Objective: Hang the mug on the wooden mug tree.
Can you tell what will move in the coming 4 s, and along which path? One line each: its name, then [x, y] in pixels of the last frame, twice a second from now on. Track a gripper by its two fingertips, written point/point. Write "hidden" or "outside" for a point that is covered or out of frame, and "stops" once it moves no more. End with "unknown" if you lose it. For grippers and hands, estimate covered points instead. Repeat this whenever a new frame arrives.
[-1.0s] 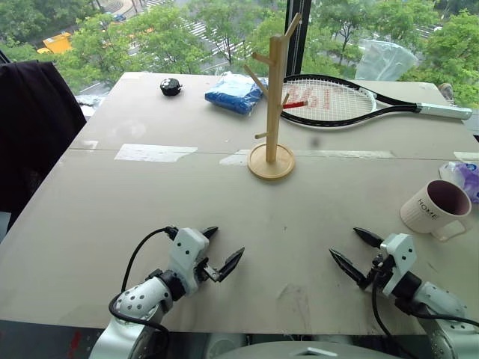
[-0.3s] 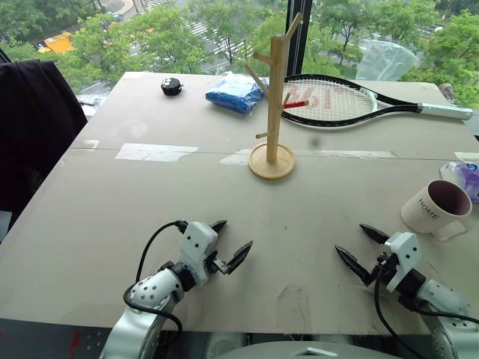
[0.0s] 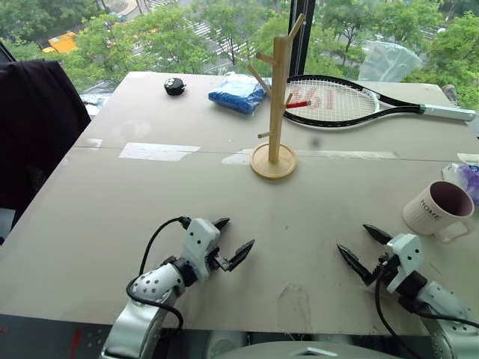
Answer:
pale pink HOME mug: [436, 209] [436, 209] [433, 204] [423, 192] [414, 179] [362, 147] [307, 123] [288, 132] [287, 132]
left gripper: [230, 218]/[254, 239] [269, 201]/[286, 231] [288, 194]/[301, 230] [278, 188]/[295, 221] [268, 182]/[289, 212] [255, 172]/[283, 197] [242, 159]/[278, 182] [242, 157]/[278, 179] [229, 190]/[260, 208]
right gripper: [363, 224]/[337, 244] [432, 240]/[394, 244] [469, 233]/[432, 233] [451, 211]/[429, 212] [433, 188]/[425, 191] [376, 139]/[373, 143] [319, 93]/[318, 99] [298, 73]/[293, 113] [350, 141]/[336, 168]

